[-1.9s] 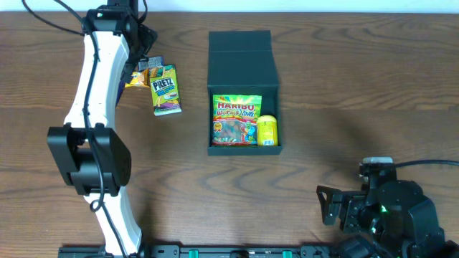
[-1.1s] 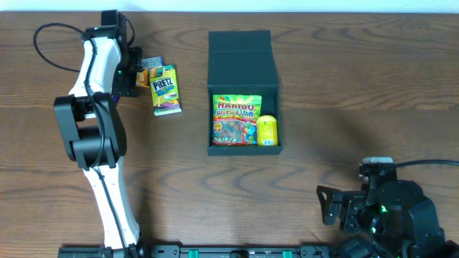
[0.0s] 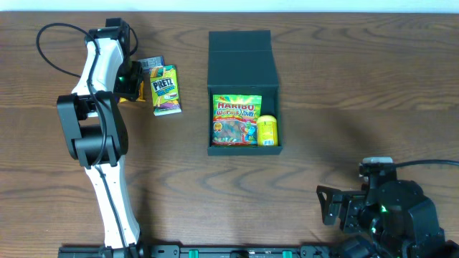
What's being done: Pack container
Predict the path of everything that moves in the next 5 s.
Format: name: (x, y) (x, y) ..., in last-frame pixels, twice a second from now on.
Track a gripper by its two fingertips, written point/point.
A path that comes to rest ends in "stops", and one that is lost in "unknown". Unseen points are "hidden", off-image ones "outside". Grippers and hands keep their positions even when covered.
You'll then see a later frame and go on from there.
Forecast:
small yellow snack packet: (132, 92) (133, 90) (146, 85) (196, 73) hidden hidden (269, 108) (269, 106) (267, 107) stops
left gripper: (133, 97)/(136, 81) (133, 94)/(138, 79) (145, 89)/(152, 75) (206, 79)/(217, 70) (261, 92)/(274, 86) (265, 103)/(278, 98) (265, 111)/(278, 107) (265, 109)/(280, 105) (263, 112)/(280, 106) (257, 97)/(274, 92) (210, 77)/(227, 71)

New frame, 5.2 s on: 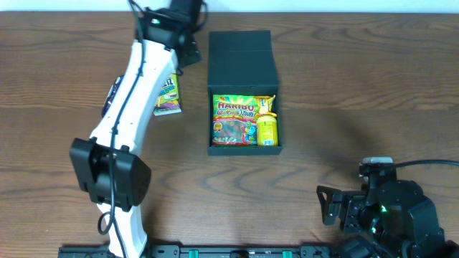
green Pretz box: (165, 90) (165, 90) (165, 90) (165, 90) (164, 92) (186, 87) (232, 110) (231, 122) (227, 121) stops
left gripper: (179, 67)/(198, 60) (162, 75)/(186, 69) (156, 84)/(184, 80) (152, 88)/(181, 85) (151, 90)/(178, 86) (174, 83)/(201, 81) (221, 102)/(247, 105) (220, 116)/(246, 117) (216, 115)/(244, 116) (185, 94)/(211, 88) (113, 81)/(137, 69)

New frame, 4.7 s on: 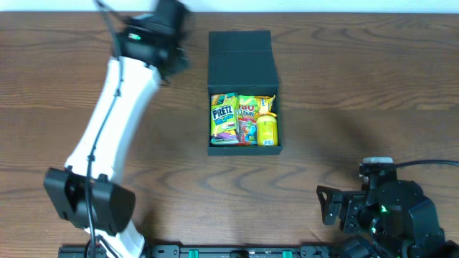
dark blue candy bar: hidden (114, 96) (114, 96) (114, 96) (115, 97) (118, 98) (158, 86) (193, 89) (217, 102) (242, 116) (250, 120)
left gripper: (164, 77)/(185, 66) (96, 83)/(120, 73) (100, 89)/(122, 85) (104, 95)/(124, 96) (108, 97)/(121, 98) (113, 99)/(123, 99) (152, 88)/(163, 88) (187, 89)/(198, 89) (211, 100)/(224, 100) (236, 111)/(249, 110) (222, 105)/(237, 103)

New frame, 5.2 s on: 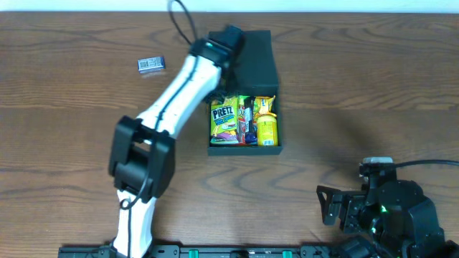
small blue pack with barcode: (151, 64) (151, 64) (151, 64) (151, 64) (151, 65) (152, 70) (152, 78) (151, 79) (149, 79) (169, 72) (210, 71)
left gripper: (211, 100)/(227, 97) (138, 86)/(161, 63) (135, 83)/(153, 62) (144, 77)/(153, 56) (148, 78)/(152, 55) (145, 86)/(148, 61) (145, 86)/(147, 70) (143, 85)/(147, 70) (140, 83)/(146, 70) (159, 71)/(169, 62) (203, 65)/(217, 63)

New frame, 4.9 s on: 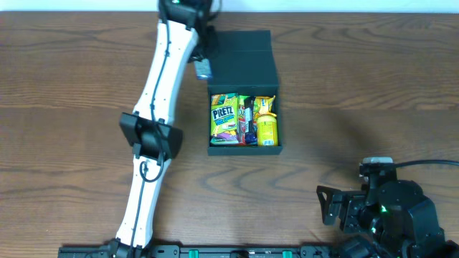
small blue pack with barcode: (202, 67) (241, 87) (239, 102) (239, 114) (242, 117) (243, 120) (244, 123) stops
left gripper: (194, 61)/(209, 58) (235, 80)/(250, 82) (234, 93)/(248, 96) (233, 104)/(248, 107) (236, 106)/(252, 108) (236, 100)/(254, 101) (237, 94)/(255, 94) (178, 72)/(199, 66) (136, 55)/(157, 44) (140, 54)/(157, 42) (152, 56)/(162, 46)
right gripper: (318, 187)/(326, 223) (318, 187)/(326, 223) (318, 187)/(326, 223) (318, 187)/(326, 223) (318, 187)/(326, 223) (318, 187)/(326, 223) (318, 187)/(326, 223) (318, 187)/(326, 223) (318, 187)/(326, 223) (318, 175)/(325, 211) (320, 154)/(323, 192)

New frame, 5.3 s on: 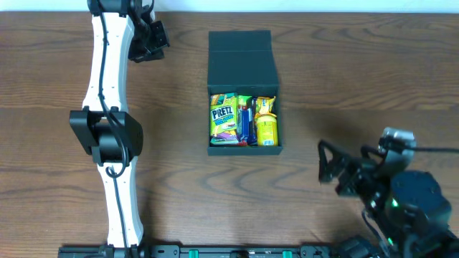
dark green box with hinged lid: (244, 93) (244, 93) (244, 93) (244, 93) (244, 93) (245, 92) (242, 83) (242, 89) (245, 115) (244, 119) (244, 119)
left gripper: (159, 57)/(166, 49) (175, 57)/(180, 52) (190, 59)/(194, 55) (199, 66)/(201, 63) (204, 73)/(207, 71) (209, 72)/(211, 69) (204, 66)/(206, 62) (200, 52)/(202, 48) (199, 52)/(201, 49) (194, 55)/(196, 52) (174, 47)/(176, 42)
right gripper: (321, 142)/(322, 180) (309, 106)/(309, 129) (297, 75)/(297, 85) (287, 65)/(288, 69) (281, 72)/(283, 75) (279, 70)/(280, 74) (275, 53)/(276, 58) (274, 46)/(275, 54) (265, 75)/(267, 77) (270, 69)/(270, 72) (281, 37)/(282, 41)

